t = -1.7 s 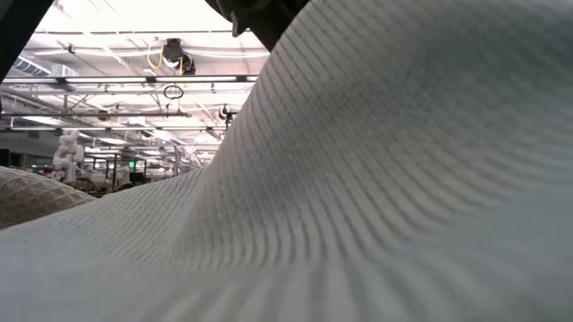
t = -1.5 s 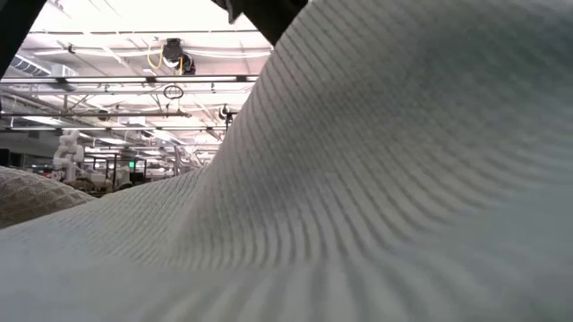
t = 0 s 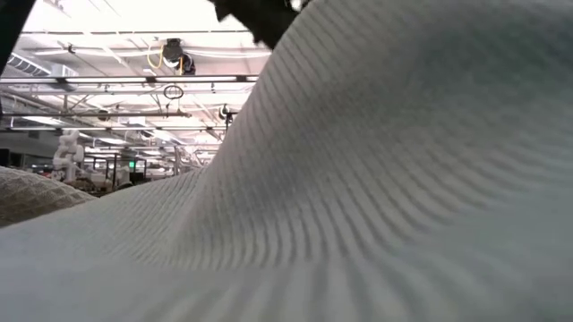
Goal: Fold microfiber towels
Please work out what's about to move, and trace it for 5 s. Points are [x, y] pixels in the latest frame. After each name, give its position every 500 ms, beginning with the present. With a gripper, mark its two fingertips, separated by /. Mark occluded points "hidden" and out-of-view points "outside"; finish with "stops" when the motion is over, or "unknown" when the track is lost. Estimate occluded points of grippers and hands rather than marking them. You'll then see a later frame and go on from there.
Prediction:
robot's left gripper: [341, 78]/[341, 77] [347, 94]/[348, 93] [333, 166]/[335, 166] [343, 87]/[344, 86] [326, 94]/[326, 94] [339, 119]/[339, 118] [369, 129]/[369, 128] [350, 160]/[351, 159] [340, 169]/[341, 169] [330, 174]/[333, 173] [309, 169]/[327, 167]
robot's right gripper: [387, 66]/[387, 67] [412, 83]/[412, 84] [388, 157]/[388, 157] [393, 88]/[393, 89] [377, 85]/[377, 86] [392, 128]/[392, 129] [443, 142]/[443, 143] [420, 164]/[420, 164] [405, 155]/[405, 155] [393, 167]/[395, 175] [391, 163]/[397, 177]

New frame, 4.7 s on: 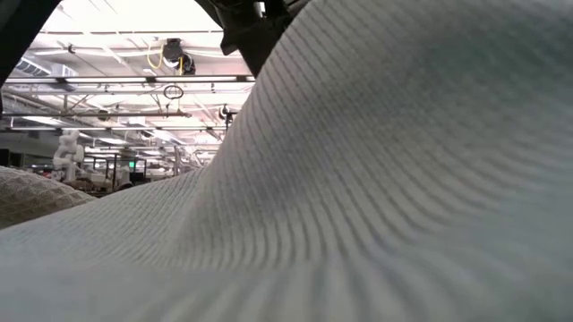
robot's left gripper: [328, 174]/[335, 173] [289, 127]/[306, 122] [322, 69]/[334, 60] [349, 68]/[371, 51] [345, 56]/[363, 34] [408, 126]/[430, 113] [369, 185]/[397, 188] [372, 185]/[398, 172] [326, 95]/[350, 72] [321, 82]/[348, 61] [320, 69]/[348, 41]
robot's right gripper: [392, 162]/[395, 174] [391, 154]/[397, 170] [410, 142]/[419, 156] [408, 124]/[424, 151] [395, 163]/[422, 196] [393, 161]/[419, 191] [409, 130]/[428, 164] [439, 142]/[416, 151] [422, 169]/[389, 159] [375, 218]/[354, 197] [358, 207]/[355, 204]

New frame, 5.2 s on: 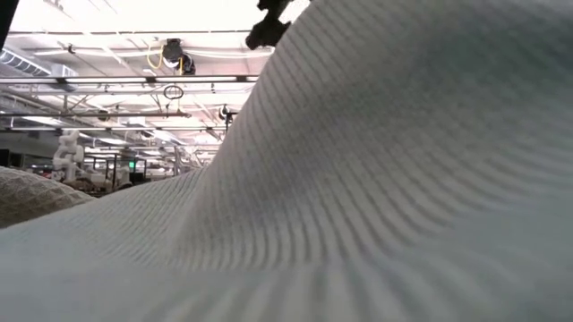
robot's left gripper: [311, 56]/[338, 26] [304, 18]/outside [337, 8]/outside [362, 52]/[375, 16] [366, 58]/[373, 40] [365, 44]/[366, 41] [311, 66]/[311, 64] [248, 89]/[250, 88] [228, 107]/[230, 106] [234, 141]/[236, 140] [252, 161]/[254, 160]
robot's right gripper: [354, 176]/[353, 175] [367, 96]/[367, 98] [369, 66]/[369, 69] [369, 63]/[369, 66] [367, 60]/[367, 63] [370, 43]/[369, 56] [382, 29]/[381, 62] [387, 36]/[385, 68] [380, 57]/[382, 86] [374, 76]/[381, 101] [374, 78]/[382, 102]

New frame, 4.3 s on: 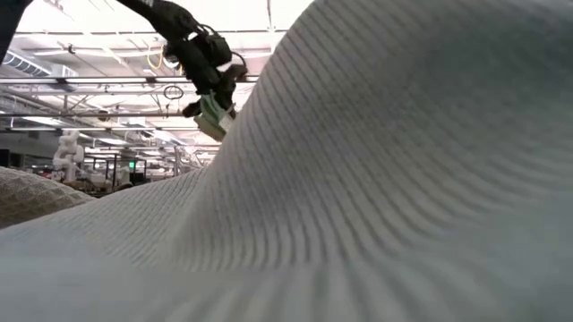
clear plastic bin: [224, 172] [224, 172] [224, 172] [224, 172] [224, 172] [224, 172] [221, 172] [216, 172] [211, 172] [205, 172] [204, 172]
robot's left gripper: [234, 126]/[235, 124] [248, 153]/[250, 152] [246, 171]/[248, 170] [224, 175]/[238, 174] [219, 140]/[228, 137] [245, 165]/[246, 165] [234, 194]/[235, 194] [216, 167]/[217, 167] [215, 196]/[215, 196] [219, 165]/[220, 165] [237, 163]/[238, 163]
robot's right gripper: [374, 71]/[381, 98] [374, 78]/[383, 102] [374, 76]/[381, 101] [374, 74]/[381, 100] [374, 75]/[381, 100] [375, 81]/[384, 107] [376, 81]/[384, 108] [377, 81]/[385, 108] [378, 82]/[386, 109] [378, 82]/[386, 109] [378, 88]/[387, 113]

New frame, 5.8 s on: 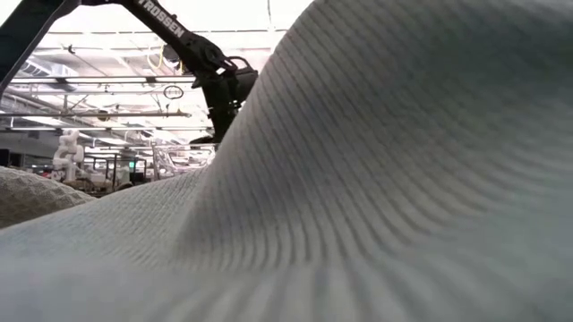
robot's left gripper: [241, 175]/[241, 175] [236, 183]/[237, 183] [240, 169]/[241, 169] [227, 190]/[228, 190] [232, 174]/[232, 174] [230, 196]/[230, 196] [248, 176]/[248, 176] [250, 200]/[251, 200] [255, 178]/[255, 178] [247, 180]/[247, 180] [223, 192]/[223, 192]

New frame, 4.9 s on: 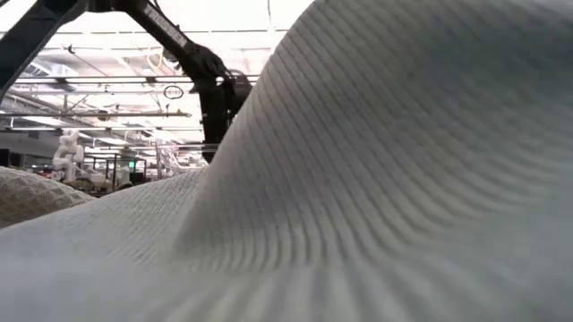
robot's left gripper: [225, 184]/[225, 184] [219, 197]/[219, 197] [223, 139]/[223, 139] [231, 79]/[232, 78] [218, 66]/[219, 66] [156, 30]/[156, 26] [151, 43]/[150, 25] [179, 25]/outside [205, 38]/[207, 8] [195, 16]/outside [185, 70]/[157, 6]
robot's right gripper: [378, 95]/[387, 117] [378, 95]/[387, 117] [378, 95]/[387, 117] [379, 97]/[388, 119] [379, 92]/[387, 115] [383, 89]/[391, 114] [396, 98]/[405, 123] [421, 89]/[424, 117] [472, 82]/[467, 113] [480, 85]/[470, 114] [478, 87]/[468, 115]

